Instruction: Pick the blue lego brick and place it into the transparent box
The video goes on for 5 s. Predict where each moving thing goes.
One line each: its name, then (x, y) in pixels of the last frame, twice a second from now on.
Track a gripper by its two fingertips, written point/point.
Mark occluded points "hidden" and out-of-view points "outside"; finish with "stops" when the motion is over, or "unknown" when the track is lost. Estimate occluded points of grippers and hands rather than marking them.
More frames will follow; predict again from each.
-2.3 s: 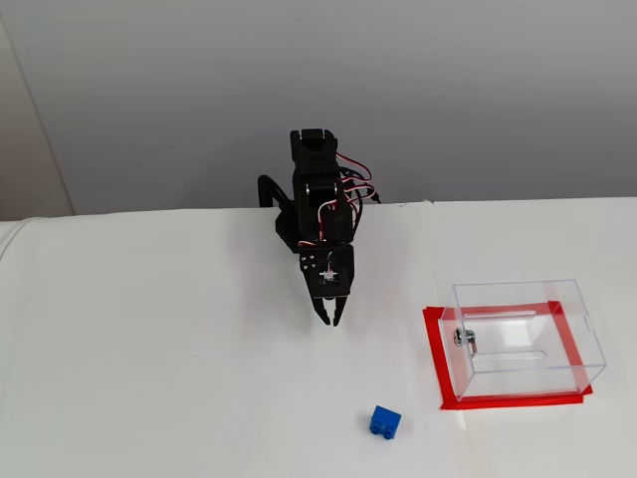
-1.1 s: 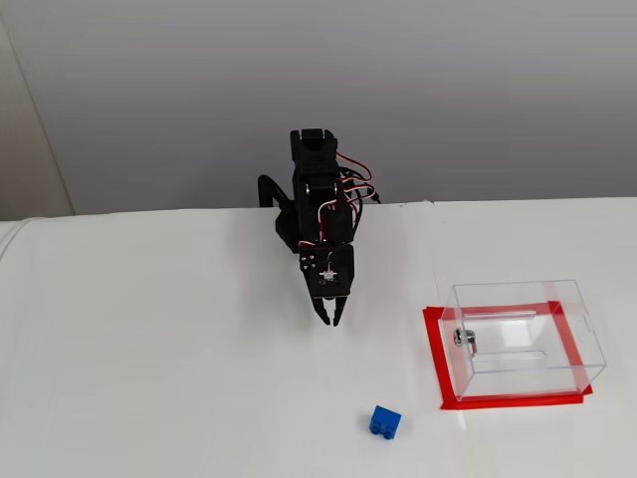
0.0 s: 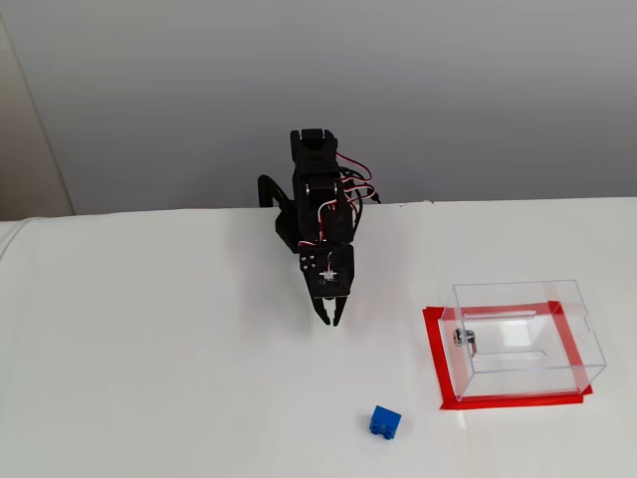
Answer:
gripper: (333, 322)/(333, 322) (333, 322)/(333, 322) (333, 322)/(333, 322) (333, 322)/(333, 322) (333, 322)/(333, 322) (333, 322)/(333, 322) (349, 316)/(348, 316) (359, 307)/(358, 307) (383, 327)/(382, 327) (400, 352)/(399, 353) (370, 363)/(370, 363)

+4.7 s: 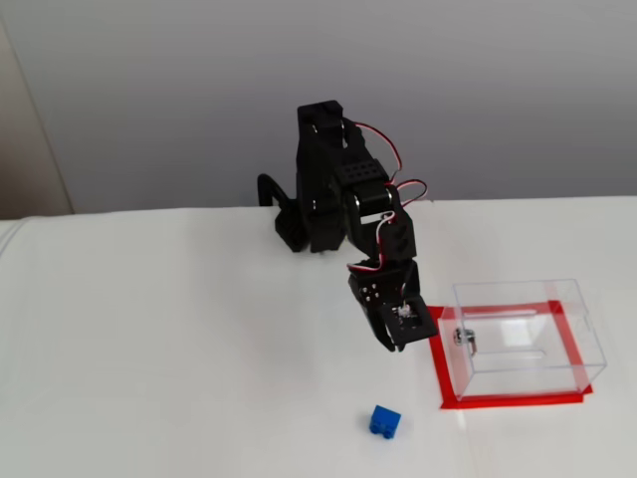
gripper: (396, 355)/(396, 355) (366, 373)/(366, 374) (364, 391)/(363, 392) (370, 400)/(359, 415) (388, 402)/(377, 424) (392, 393)/(381, 415) (382, 390)/(369, 411) (379, 398)/(367, 420) (382, 403)/(371, 425) (390, 406)/(380, 429) (389, 406)/(383, 417)

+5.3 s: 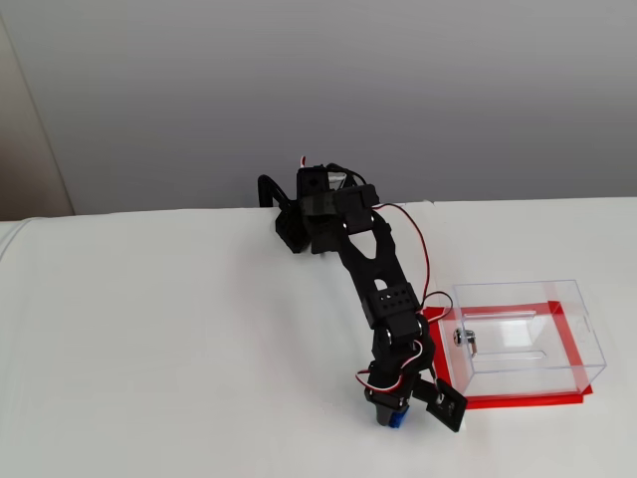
blue lego brick: (394, 412) (404, 418) (421, 399) (461, 359) (506, 318) (530, 298) (526, 310) (508, 366) (520, 371) (526, 366) (526, 366)
gripper: (391, 405)/(387, 413) (398, 410)/(395, 418) (415, 401)/(412, 408) (435, 377)/(432, 383) (500, 331)/(500, 337) (537, 299)/(538, 305) (526, 302)/(526, 309) (527, 303)/(526, 322) (527, 303)/(526, 323) (527, 302)/(527, 304) (526, 295)/(526, 295)

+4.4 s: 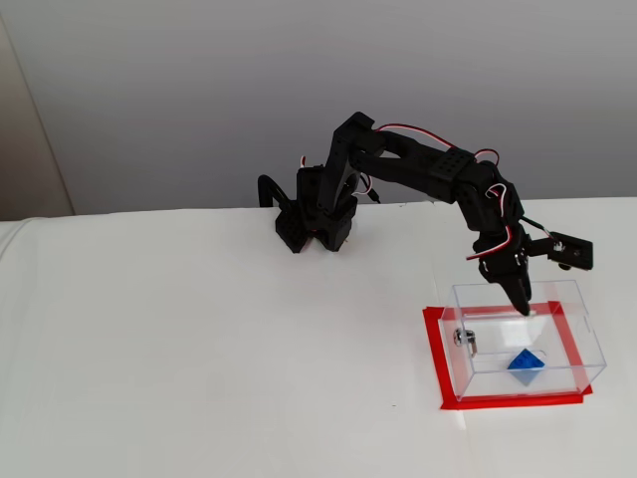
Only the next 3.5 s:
gripper: (527, 303)/(527, 314) (528, 296)/(528, 296) (480, 286)/(480, 286) (387, 293)/(387, 293) (338, 300)/(337, 300) (332, 323)/(331, 323) stops

